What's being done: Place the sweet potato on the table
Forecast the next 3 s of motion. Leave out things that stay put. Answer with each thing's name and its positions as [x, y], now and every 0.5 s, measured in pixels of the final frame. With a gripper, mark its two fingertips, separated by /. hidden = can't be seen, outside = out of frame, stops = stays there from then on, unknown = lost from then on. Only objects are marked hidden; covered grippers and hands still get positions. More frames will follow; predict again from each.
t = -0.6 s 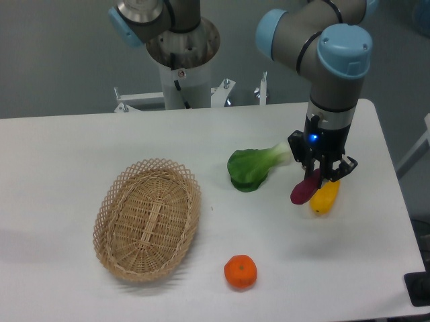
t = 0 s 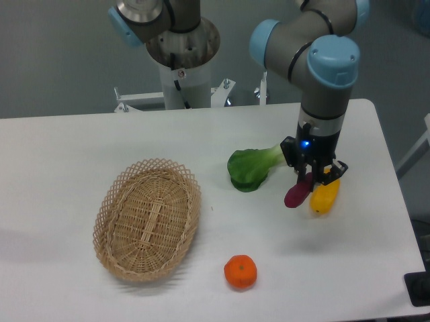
purple sweet potato: [300, 191] [266, 209] [247, 212] [232, 214] stops
gripper: [311, 187]/[304, 183] [276, 204]/[268, 201] [250, 211]/[243, 208] [241, 210]/[233, 206] [257, 218]/[226, 202] [293, 223]/[255, 209] [343, 191]/[300, 178]

